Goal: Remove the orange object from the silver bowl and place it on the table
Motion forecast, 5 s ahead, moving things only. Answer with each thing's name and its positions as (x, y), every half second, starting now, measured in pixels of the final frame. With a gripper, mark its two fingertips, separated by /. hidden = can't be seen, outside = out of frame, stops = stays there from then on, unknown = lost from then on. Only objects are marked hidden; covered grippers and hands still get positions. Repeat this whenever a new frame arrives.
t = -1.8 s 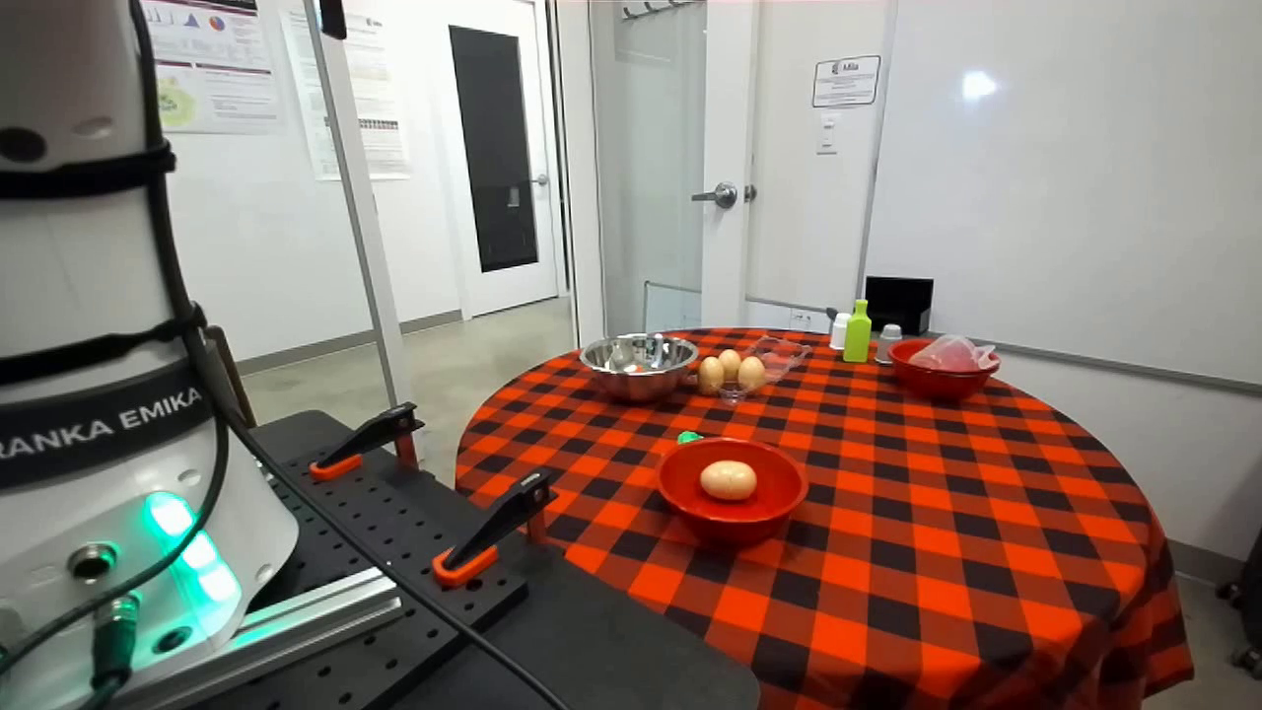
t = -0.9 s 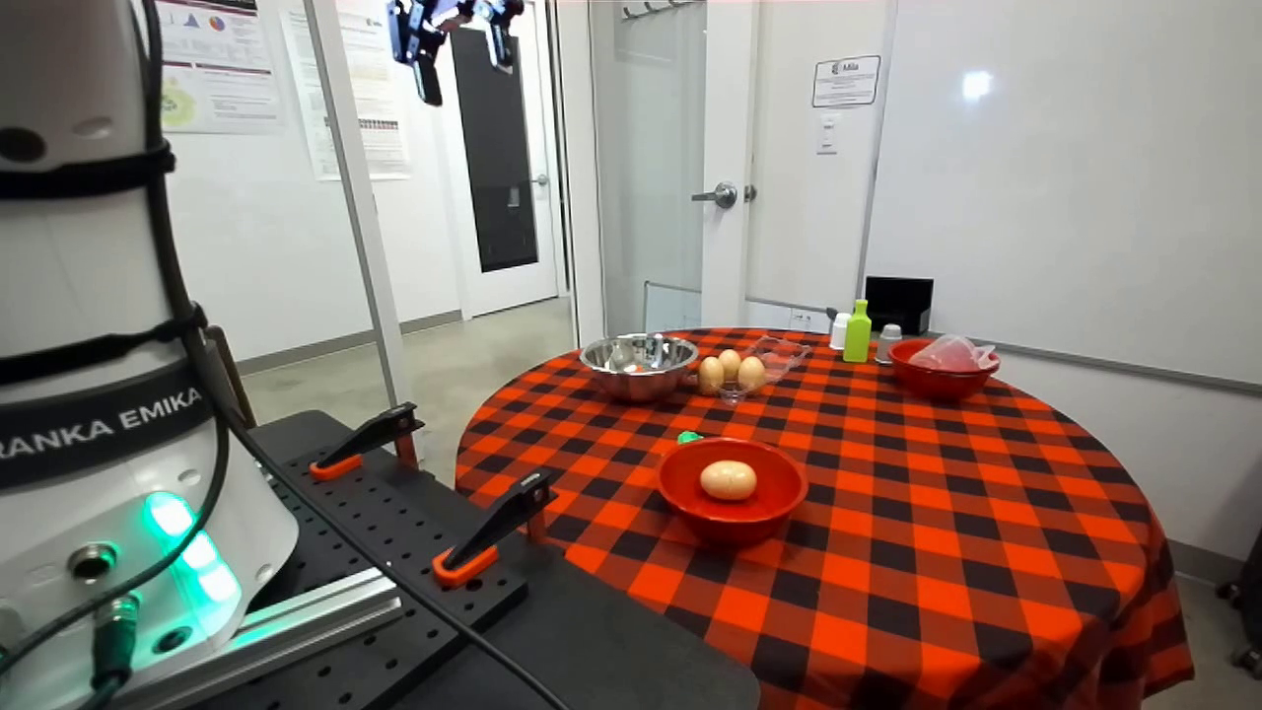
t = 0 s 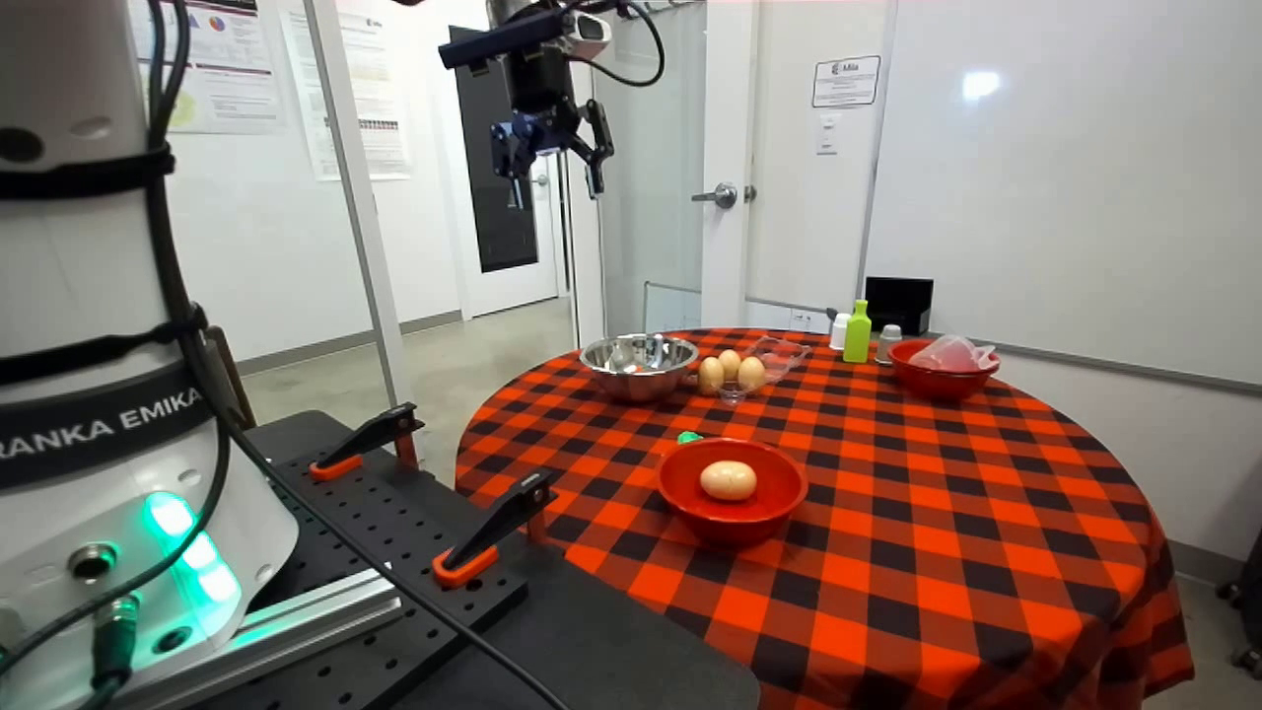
gripper: (596, 199)/(532, 211) (614, 229)/(554, 238) (631, 248)/(574, 255) (649, 265)/(594, 271) (658, 287)/(604, 291) (654, 295)/(601, 297) (650, 317)/(598, 316) (657, 327)/(606, 326) (660, 328)/(610, 329) (665, 351)/(616, 351) (668, 362)/(620, 362)

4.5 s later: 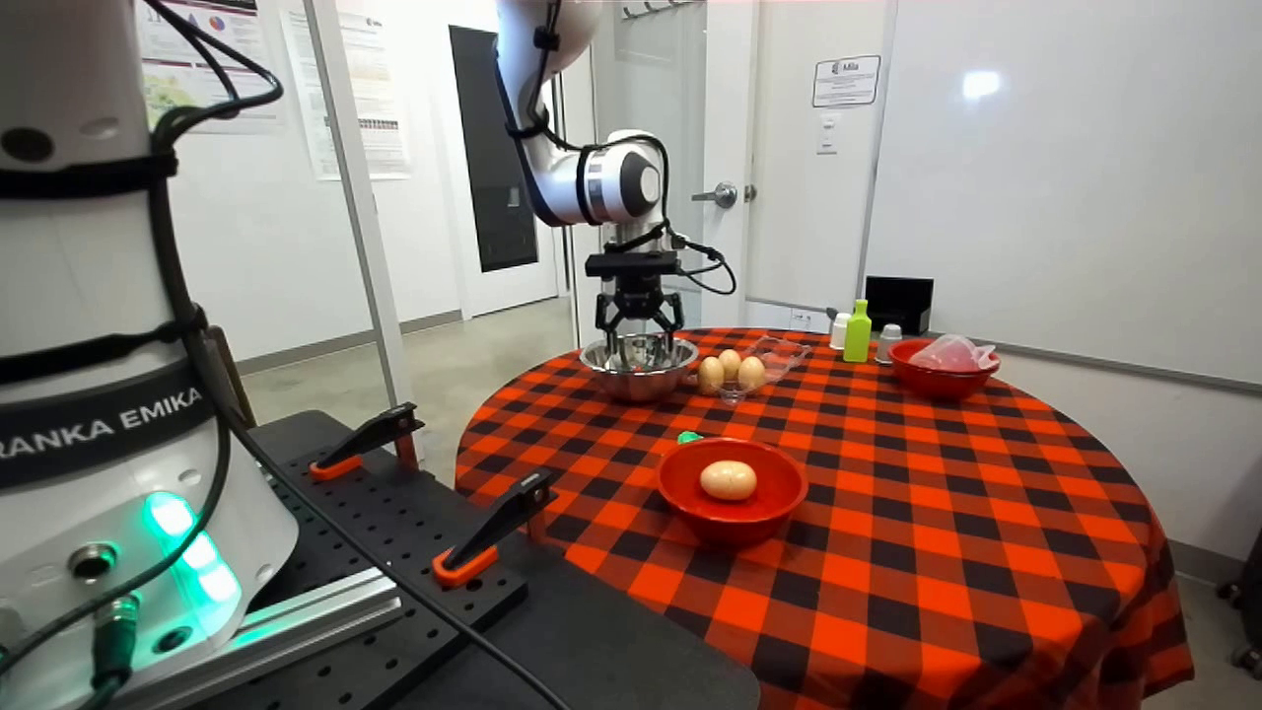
orange-red tomato: hidden hidden hidden hidden hidden (644, 339) (617, 349) (591, 359) (572, 375) (575, 407) (577, 422)
gripper: (666, 353)/(617, 353) (668, 362)/(620, 362) (669, 370)/(621, 370) (663, 382)/(629, 381) (665, 375)/(633, 374) (666, 333)/(634, 334) (642, 333)/(609, 333) (611, 345)/(577, 344) (590, 386)/(557, 381) (589, 434)/(557, 425) (600, 432)/(564, 420)

